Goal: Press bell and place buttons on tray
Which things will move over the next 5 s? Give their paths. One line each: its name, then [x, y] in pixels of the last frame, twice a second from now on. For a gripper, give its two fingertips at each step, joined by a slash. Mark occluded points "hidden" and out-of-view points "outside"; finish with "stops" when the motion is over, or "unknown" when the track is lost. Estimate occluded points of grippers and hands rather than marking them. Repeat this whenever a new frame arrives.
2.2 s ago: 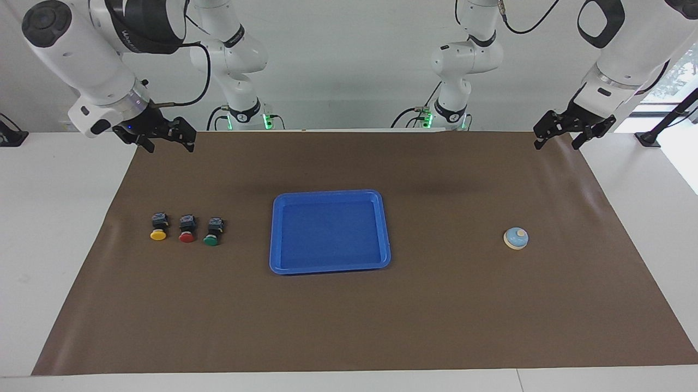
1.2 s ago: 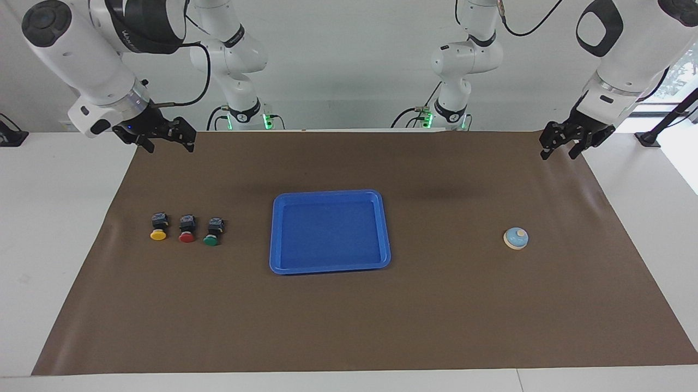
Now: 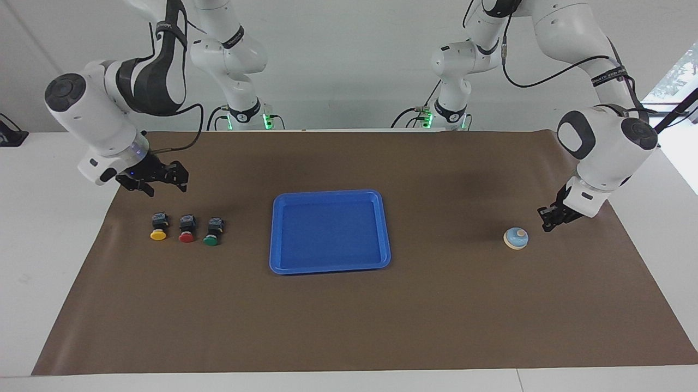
yellow push button: [159, 226] [159, 226] [164, 225] [170, 224] [192, 223] [264, 226] [303, 234] [305, 235] [300, 230] stops
robot's left gripper: [549, 228]/[550, 228] [537, 233]/[537, 232] [529, 240]/[529, 240] [528, 241]/[529, 241] [529, 239]/[529, 239] [524, 238]/[525, 238] [541, 222]/[542, 222] [560, 175]/[561, 175] [548, 149]/[574, 145] [545, 144]/[576, 139] [547, 134]/[579, 129]
robot's right gripper: [154, 193]/[184, 188] [153, 213]/[181, 209] [147, 223]/[174, 218] [156, 223]/[169, 220] [181, 219]/[194, 216] [258, 220]/[271, 219] [306, 229]/[319, 228] [302, 233]/[315, 231] [293, 224]/[305, 223] [284, 224]/[311, 222] [230, 222]/[262, 219]

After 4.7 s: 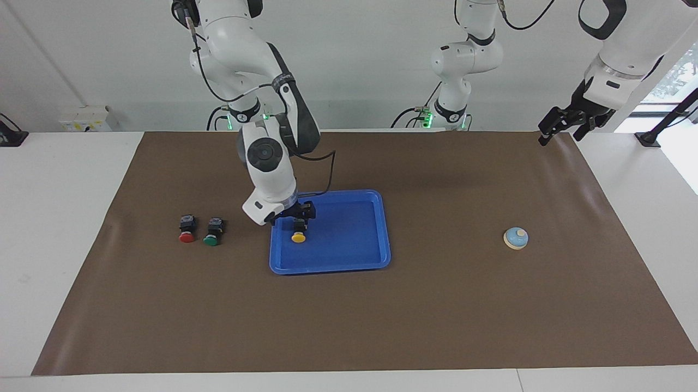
red push button: [187, 229] [187, 229] [187, 229] [186, 229] [184, 230] [204, 224] [270, 220] [323, 230] [330, 237] stops
robot's left gripper: [546, 142]/[577, 137] [547, 130]/[579, 125] [547, 128]/[579, 123] [545, 132]/[577, 127] [550, 121]/[583, 116] stops
robot's right gripper: [275, 223]/[305, 222] [203, 222]/[235, 218] [170, 217]/[200, 215] [169, 220]/[198, 219] [178, 222]/[191, 222] [188, 218]/[202, 216] [263, 208]/[277, 206] [321, 223]/[334, 223] [323, 229]/[335, 229] [309, 221]/[334, 221] [226, 221]/[254, 221]

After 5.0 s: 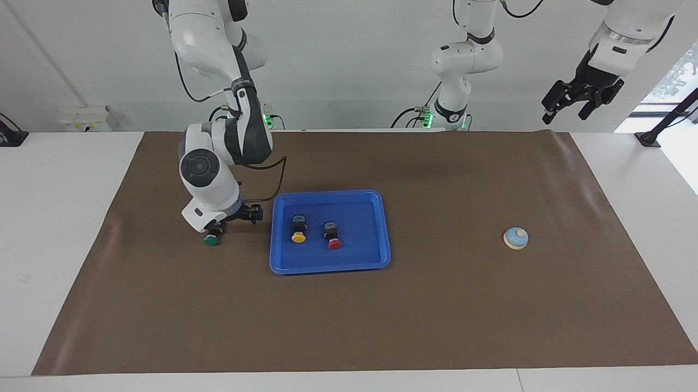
green push button: [214, 232] [214, 232] [214, 232] [214, 232] [217, 232] [266, 221] [343, 219] [361, 226] [356, 230] stops
robot's right gripper: [227, 221]/[255, 221] [199, 227]/[227, 228] [195, 229]/[222, 230] [202, 228]/[227, 228] [212, 227]/[224, 227] [248, 220]/[262, 218] [350, 210]/[363, 208] [358, 226]/[371, 223] [347, 228]/[359, 226] [342, 226]/[365, 223] [282, 213]/[315, 212]

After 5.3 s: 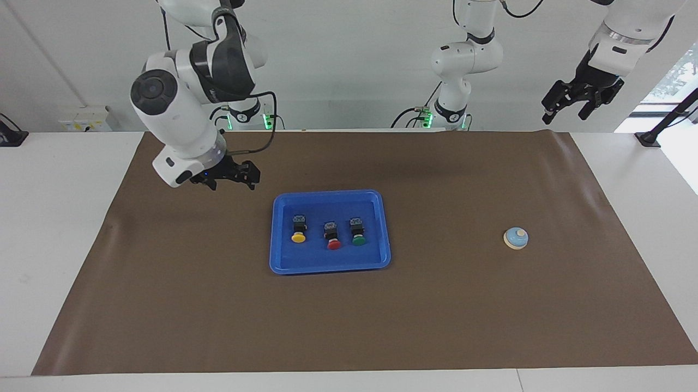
robot's left gripper: [549, 120]/[583, 115] [549, 120]/[583, 115] [549, 120]/[583, 115] [549, 120]/[583, 115] [551, 121]/[584, 116] [560, 148]/[571, 147] [549, 193]/[550, 193] [538, 221]/[538, 221] [535, 223]/[535, 223] [526, 229]/[526, 229] [522, 231]/[522, 231]
robot's right gripper: [216, 186]/[252, 185] [193, 160]/[229, 161] [177, 155]/[212, 157] [175, 155]/[210, 157] [167, 153]/[203, 156] [163, 147]/[198, 150] stops

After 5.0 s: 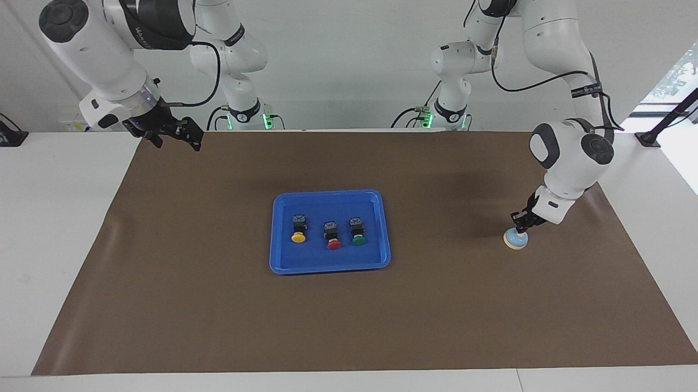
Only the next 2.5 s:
robot's left gripper: [522, 231]/[522, 231] [528, 224]/[529, 224] [564, 172]/[567, 172] [551, 146]/[580, 141] [544, 142]/[577, 138] [542, 141]/[576, 138]

